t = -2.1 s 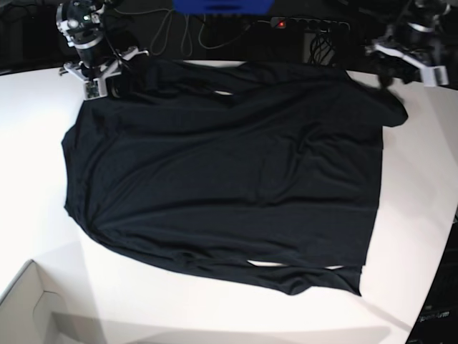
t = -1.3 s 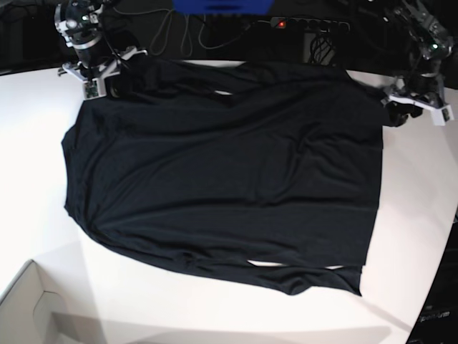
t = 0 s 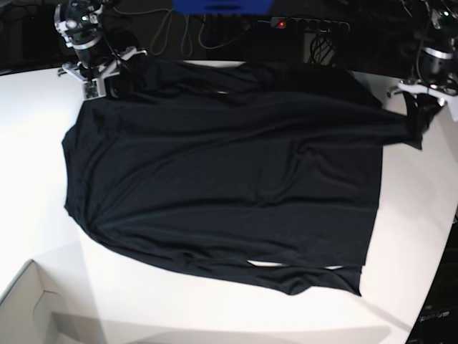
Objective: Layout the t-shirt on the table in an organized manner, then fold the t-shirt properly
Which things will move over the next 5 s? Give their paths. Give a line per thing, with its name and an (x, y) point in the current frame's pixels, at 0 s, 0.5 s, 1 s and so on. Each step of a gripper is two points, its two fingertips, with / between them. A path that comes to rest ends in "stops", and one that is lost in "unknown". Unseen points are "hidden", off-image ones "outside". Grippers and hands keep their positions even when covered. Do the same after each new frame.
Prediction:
robot's left gripper: (414, 135)/(413, 135) (429, 169)/(428, 169) (424, 176)/(423, 177) (417, 154)/(416, 154) (408, 136)/(407, 137) (384, 131)/(384, 131) (385, 114)/(378, 116) (383, 180)/(373, 183) (347, 184)/(347, 184) (356, 219)/(356, 219) (352, 253)/(352, 253)
robot's right gripper: (115, 93)/(110, 94) (112, 93)/(108, 94) (101, 103)/(96, 103) (108, 119)/(103, 120) (95, 120)/(91, 120) (76, 129)/(72, 129) (70, 130)/(65, 130) (70, 130)/(66, 130) (70, 131)/(66, 131) (73, 129)/(68, 129) (78, 128)/(73, 128)

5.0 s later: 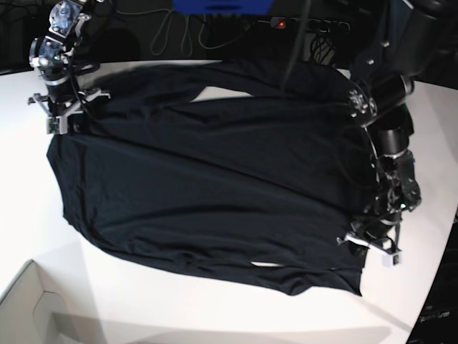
robot's left gripper: (352, 253)/(352, 253) (362, 185)/(362, 185) (369, 187)/(369, 187) (382, 212)/(382, 212) (398, 186)/(395, 186) (387, 111)/(364, 113) (379, 114)/(365, 116) (367, 102)/(366, 102) (371, 99)/(370, 99) (381, 81)/(380, 81) (381, 86)/(380, 86)
robot's right gripper: (78, 128)/(73, 128) (64, 153)/(59, 153) (55, 148)/(49, 148) (62, 127)/(57, 128) (60, 128)/(55, 128) (64, 121)/(49, 121) (65, 114)/(50, 114) (77, 106)/(62, 107) (82, 99)/(67, 100) stops

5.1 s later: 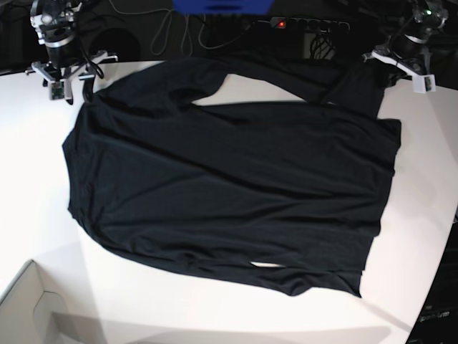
robot's left gripper: (384, 85)/(378, 86) (392, 87)/(369, 90) (398, 110)/(375, 113) (380, 114)/(362, 114) (381, 112)/(363, 113) (372, 112)/(371, 112) (378, 111)/(377, 111) (402, 97)/(401, 97) (400, 94)/(399, 94) (407, 91)/(406, 91) (409, 90)/(408, 90)
robot's right gripper: (86, 99)/(70, 100) (86, 99)/(70, 101) (86, 99)/(70, 101) (85, 101)/(70, 102) (85, 107)/(69, 108) (85, 109)/(69, 110) (90, 101)/(71, 104) (116, 87)/(92, 92) (136, 72)/(113, 78) (138, 77)/(116, 82) (127, 79)/(125, 80)

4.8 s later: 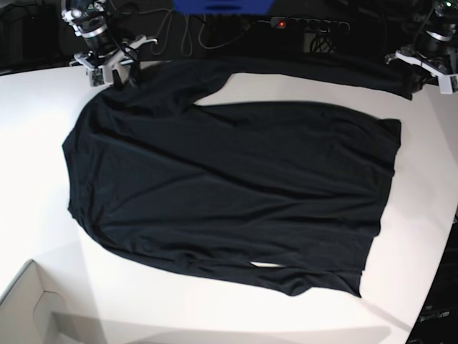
black long-sleeved t-shirt: (233, 174) (232, 175) (233, 176) (235, 176) (238, 176) (238, 176) (238, 176) (238, 176) (238, 176) (238, 176) (238, 183)
robot's left gripper: (409, 90)/(408, 90) (410, 92)/(409, 92) (417, 99)/(416, 99) (437, 112)/(436, 112) (438, 120)/(438, 120) (440, 120)/(439, 120) (440, 119)/(439, 119) (439, 119)/(439, 119) (439, 120)/(439, 120) (440, 121)/(439, 121) (444, 140)/(443, 140)
robot's right gripper: (136, 79)/(121, 82) (106, 75)/(105, 75) (95, 75)/(94, 75) (86, 99)/(85, 99) (124, 109)/(123, 110) (148, 122)/(131, 130) (162, 118)/(143, 127) (178, 119)/(159, 130) (175, 123)/(162, 130) (163, 131)/(162, 132) (154, 158)/(153, 158)

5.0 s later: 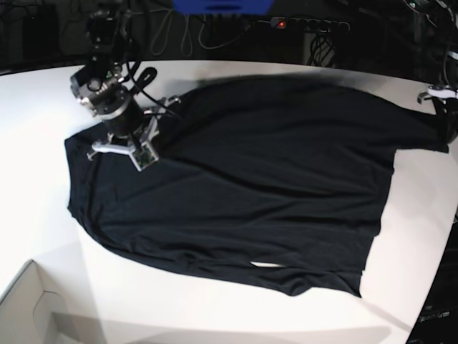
black long-sleeved t-shirt: (238, 183) (238, 189) (237, 190) (237, 191) (237, 192) (236, 191) stops
robot's left gripper: (444, 140)/(443, 140) (444, 159)/(443, 159) (436, 153)/(435, 153) (432, 155)/(432, 155) (431, 147)/(417, 152) (428, 131)/(409, 138) (409, 132)/(392, 139) (389, 145)/(373, 151) (378, 152)/(376, 153) (378, 152)/(376, 153) (383, 151)/(382, 151)
robot's right gripper: (154, 158)/(153, 158) (154, 167)/(153, 168) (156, 180)/(155, 181) (157, 186)/(156, 187) (158, 188)/(157, 188) (147, 178)/(133, 185) (149, 145)/(134, 154) (163, 128)/(142, 139) (178, 133)/(158, 144) (181, 133)/(161, 144) (155, 126)/(154, 127)

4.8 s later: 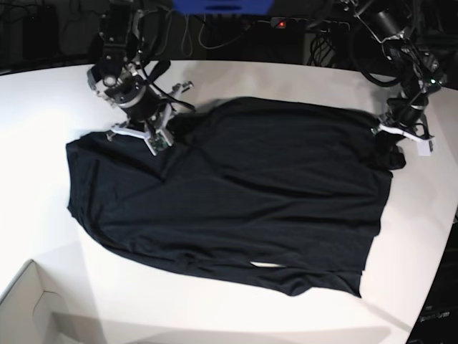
black long-sleeved t-shirt: (235, 191) (229, 189) (231, 181) (236, 171) (240, 171) (240, 179) (237, 185) (235, 189) stops
robot's left gripper: (381, 151)/(380, 152) (384, 151)/(383, 152) (392, 147)/(390, 147) (415, 116)/(414, 116) (423, 113)/(421, 113) (422, 143)/(420, 144) (412, 167)/(411, 168) (405, 182)/(403, 183) (389, 193)/(387, 193) (394, 194)/(382, 197) (410, 162)/(399, 166)
robot's right gripper: (169, 136)/(168, 136) (144, 113)/(142, 113) (150, 86)/(149, 87) (160, 67)/(158, 68) (165, 75)/(164, 76) (166, 111)/(165, 112) (170, 134)/(169, 134) (165, 143)/(164, 143) (161, 152)/(160, 152) (159, 146)/(151, 150) (152, 140)/(132, 149)

